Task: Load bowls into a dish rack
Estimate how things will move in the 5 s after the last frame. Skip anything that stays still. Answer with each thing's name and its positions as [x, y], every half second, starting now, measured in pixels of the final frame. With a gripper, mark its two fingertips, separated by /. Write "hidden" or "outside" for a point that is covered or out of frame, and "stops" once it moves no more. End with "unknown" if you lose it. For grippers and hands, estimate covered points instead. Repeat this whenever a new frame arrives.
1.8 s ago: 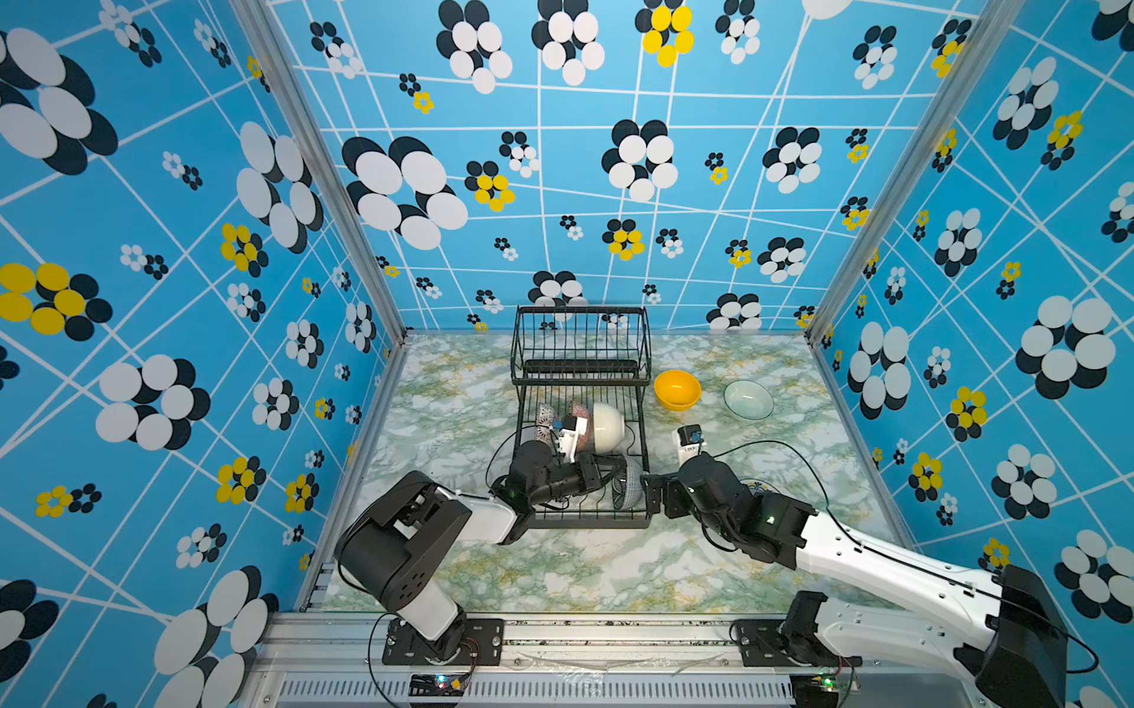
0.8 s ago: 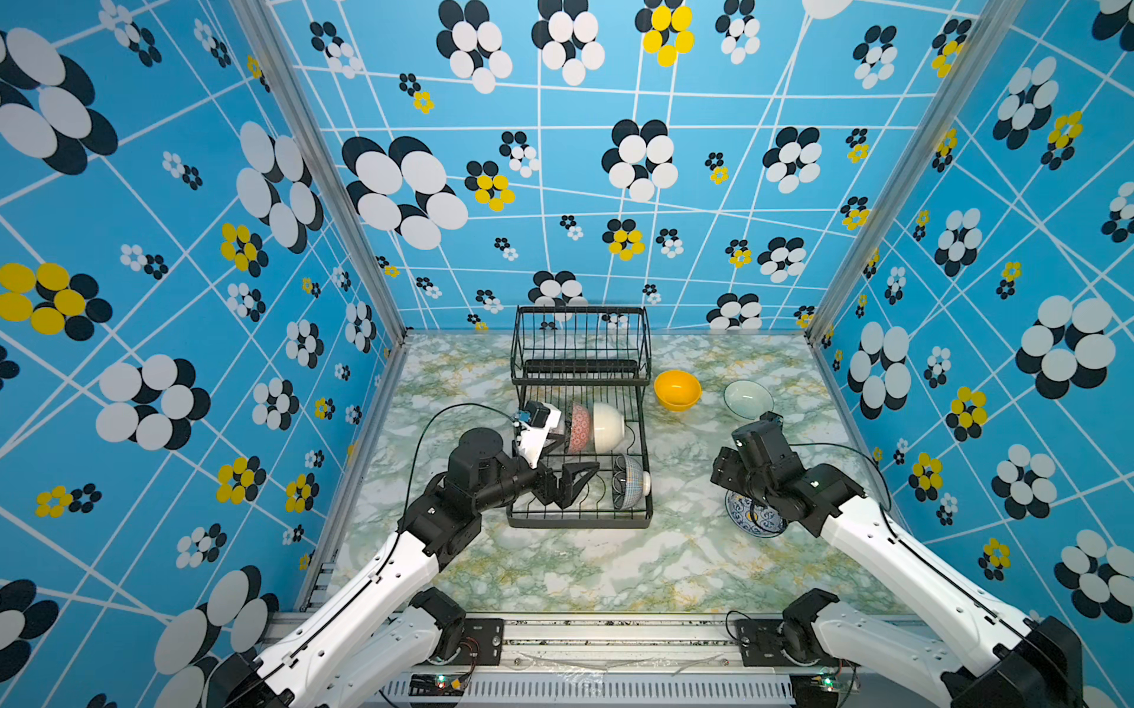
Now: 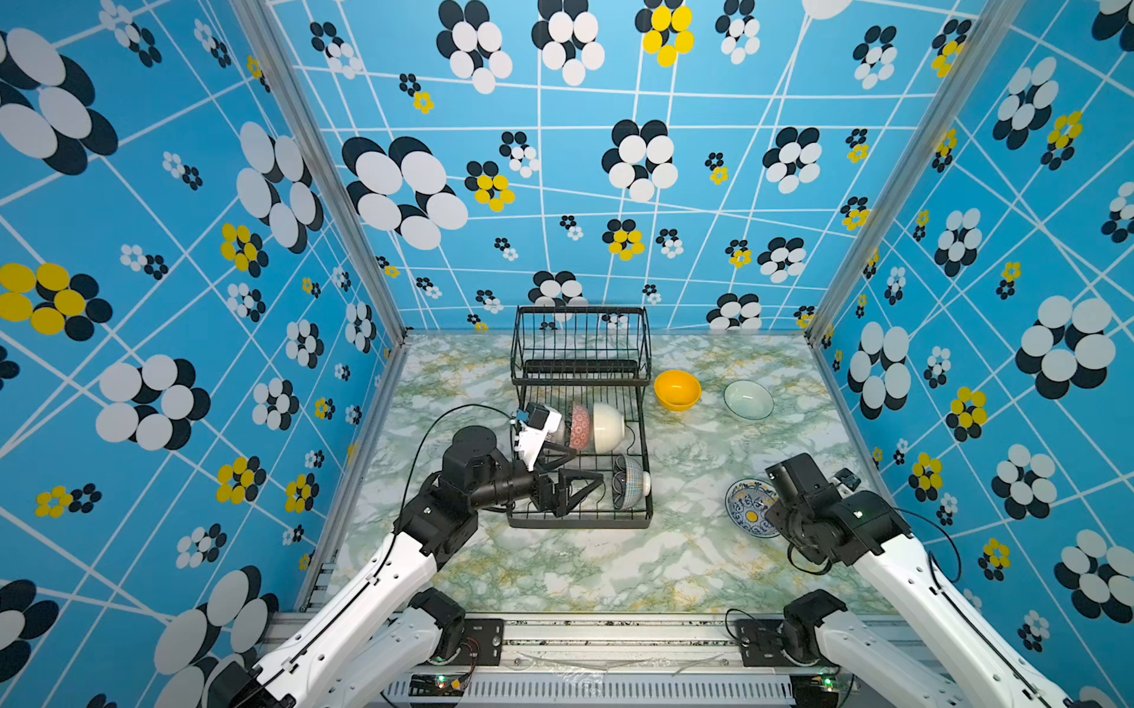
blue and white patterned bowl: [755, 508] [755, 508] [753, 506] [745, 504] [739, 498] [738, 492] [735, 485] [719, 462] [711, 455] stops
robot's left gripper: [577, 453]/[601, 478] [580, 461]/[604, 484] [581, 462]/[606, 484] [581, 464]/[606, 485] [579, 468]/[605, 488] [573, 468]/[602, 487] [587, 467]/[618, 498] [635, 477]/[648, 512] [664, 486]/[666, 513] [687, 482]/[687, 502] [692, 480]/[692, 494]
robot's right gripper: [779, 514]/[802, 534] [779, 533]/[794, 548] [767, 524]/[777, 535] [765, 530]/[773, 539] [765, 516]/[767, 519] [767, 509]/[769, 510] [765, 492]/[767, 493] [749, 462]/[751, 462] [740, 450]/[742, 450] [730, 447]/[733, 447] [725, 448]/[728, 447]

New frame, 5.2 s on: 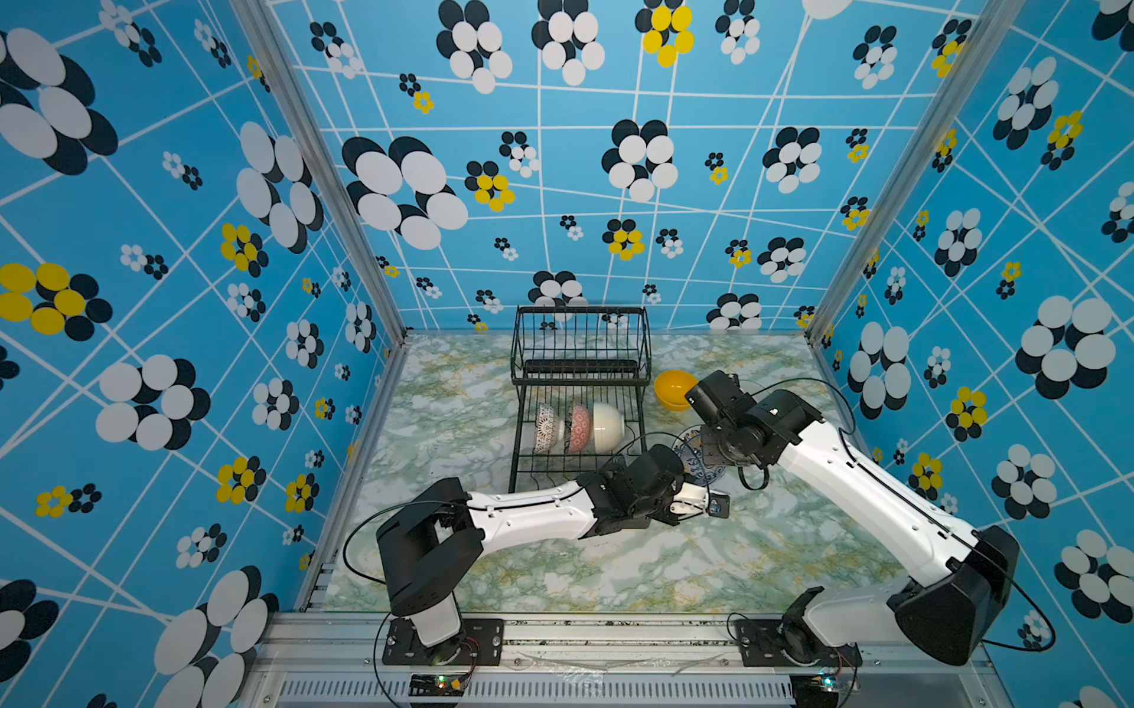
blue and white patterned bowl: [702, 457] [702, 457] [702, 457] [702, 457] [698, 458] [684, 442] [653, 432] [597, 438] [556, 446] [570, 461] [583, 466]
robot's left gripper: [695, 478]/[694, 490] [696, 478]/[695, 487] [694, 475]/[693, 484] [694, 481]/[694, 485] [691, 484]/[690, 488] [692, 480]/[692, 484] [658, 445]/[660, 448] [574, 436]/[577, 438] [563, 458]/[565, 458] [572, 466]/[573, 465] [583, 469]/[584, 469]
robot's right gripper: [725, 448]/[727, 448] [725, 447]/[728, 447] [727, 447]/[729, 447] [726, 449]/[729, 449] [716, 442]/[737, 443] [721, 436]/[769, 444] [695, 425]/[745, 429] [633, 451]/[680, 447] [607, 472]/[654, 464] [593, 487]/[639, 474] [590, 497]/[634, 479]

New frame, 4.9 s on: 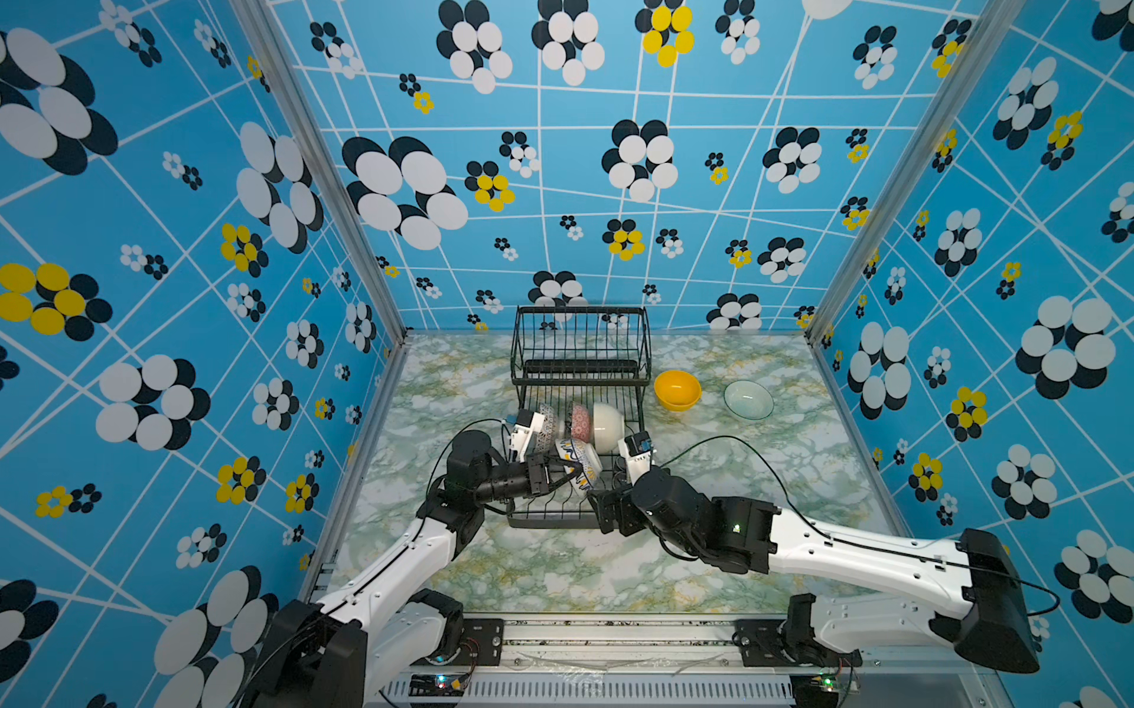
blue and white patterned bowl: [579, 464] [595, 473] stops
robot's left gripper: [580, 468]/[581, 467] [596, 482]/[596, 482] [600, 491]/[601, 491] [601, 489]/[602, 489] [600, 488]/[601, 489] [602, 489]/[604, 490] [602, 490]/[604, 491] [600, 491]/[602, 492] stops

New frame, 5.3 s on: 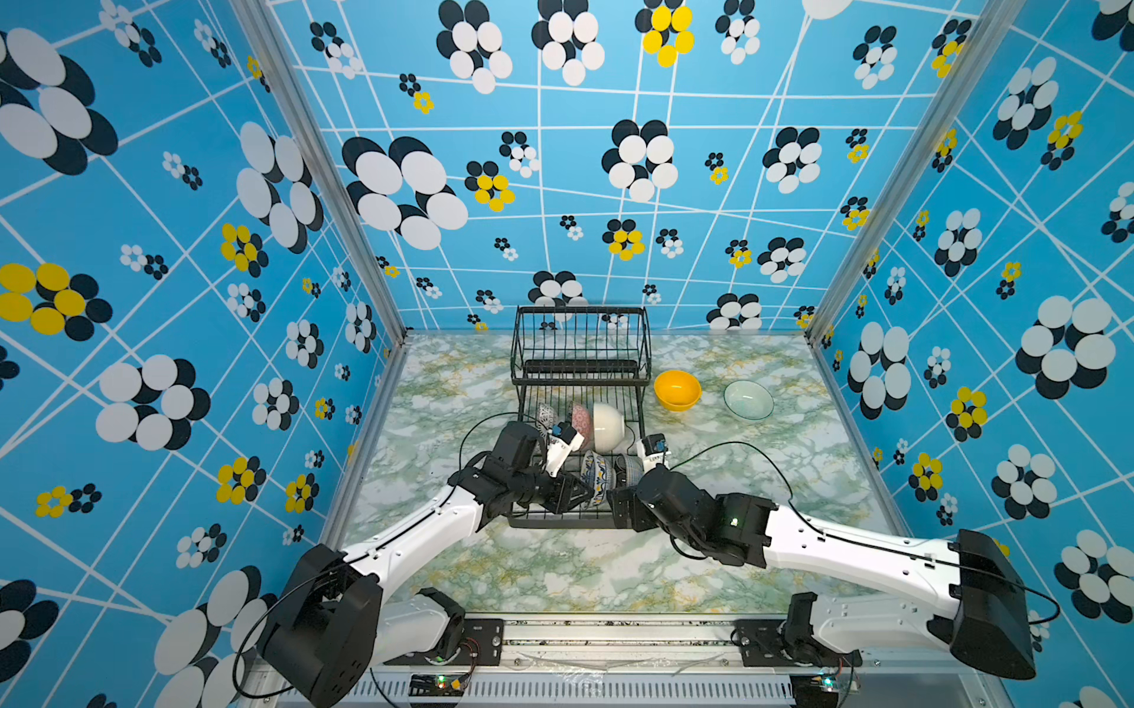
yellow bowl: [677, 389] [677, 389] [677, 389] [677, 389] [677, 389] [677, 389] [677, 389] [673, 391] [672, 393] [691, 408] [701, 431]
robot's left gripper: [585, 490]/[593, 494] [566, 476]/[577, 481] [559, 447]/[586, 462] [599, 418]/[629, 459] [616, 434]/[637, 485] [612, 435]/[631, 487] [609, 435]/[629, 488] [609, 435]/[629, 488] [609, 436]/[628, 489] [603, 428]/[627, 478] [631, 452]/[644, 500]
robot's right gripper: [608, 494]/[653, 484] [640, 472]/[685, 473] [681, 456]/[714, 468] [700, 423]/[721, 434] [691, 398]/[706, 407] [685, 395]/[698, 403] [686, 396]/[697, 402] [688, 398]/[695, 402] [690, 398]/[692, 399] [710, 409]/[712, 410] [729, 433]/[731, 434]

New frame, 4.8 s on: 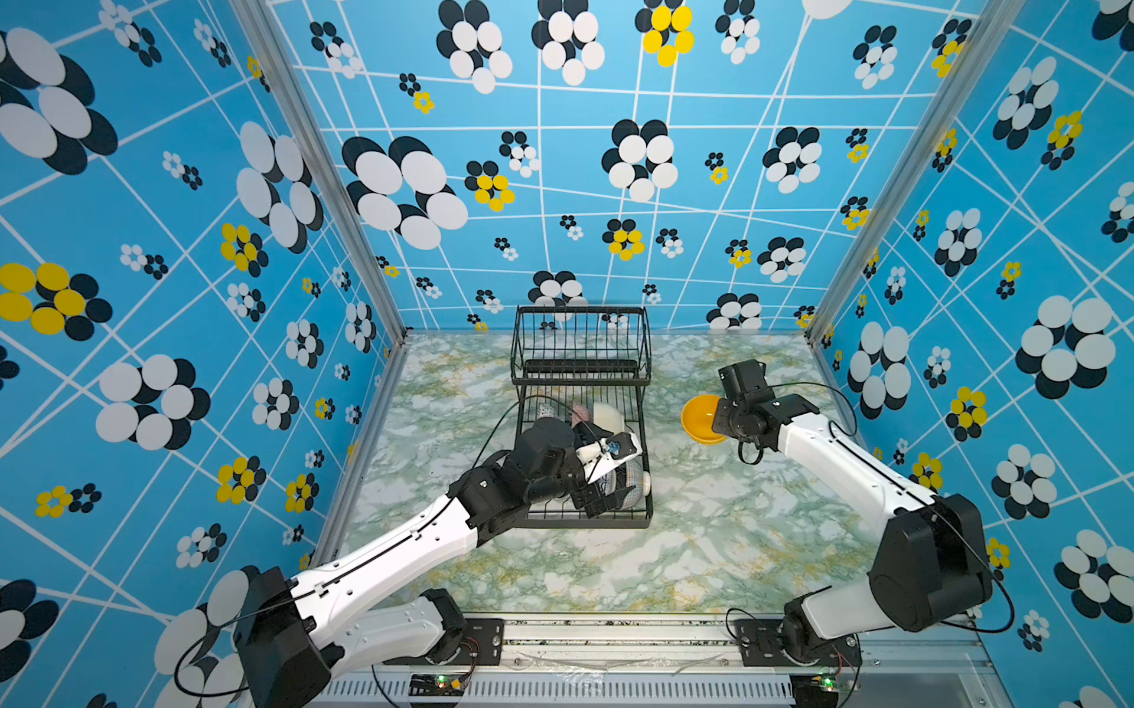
yellow bowl: [707, 419] [693, 448] [689, 451] [686, 455] [685, 456] [682, 458] [680, 458] [676, 454] [657, 441] [587, 413] [563, 444]
robot's left gripper: [613, 437]/[633, 487] [654, 482]/[655, 521] [672, 493]/[667, 516] [677, 482]/[673, 498] [683, 475]/[679, 489] [679, 480]/[678, 484] [676, 482]/[676, 486] [677, 483]/[677, 486] [668, 472]/[669, 476] [595, 430]/[598, 432] [565, 442]/[566, 442]
robot's right gripper: [732, 421]/[734, 422] [720, 442]/[722, 442] [717, 441]/[720, 441] [712, 442]/[714, 442] [711, 443]/[713, 442] [710, 446]/[712, 446] [706, 448]/[711, 447] [703, 447]/[729, 445] [718, 440]/[759, 448] [674, 454]/[715, 453] [597, 481]/[635, 459]

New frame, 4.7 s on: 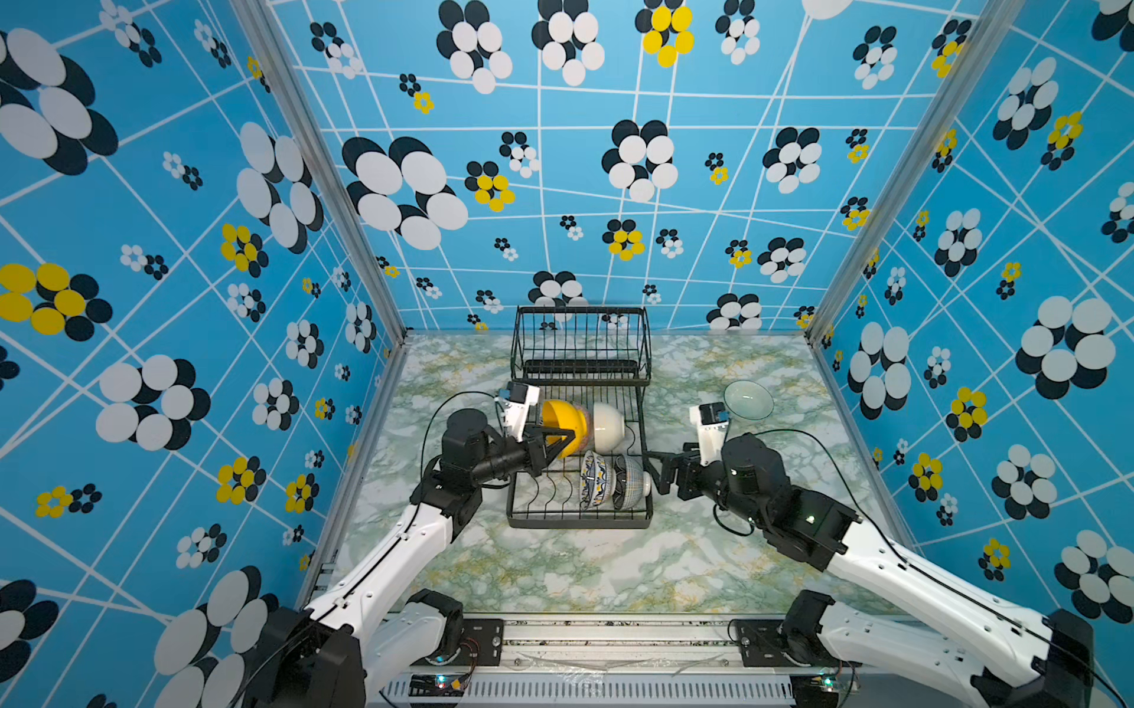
yellow bowl: [563, 428] [563, 458] [562, 472] stops
robot's left gripper: [572, 433]/[574, 434] [567, 453]/[568, 452] [565, 469]/[566, 468] [571, 470]/[572, 469] stops
robot's right gripper: [643, 455]/[682, 447] [582, 495]/[618, 468] [564, 509]/[600, 479] [560, 516]/[594, 484] stops

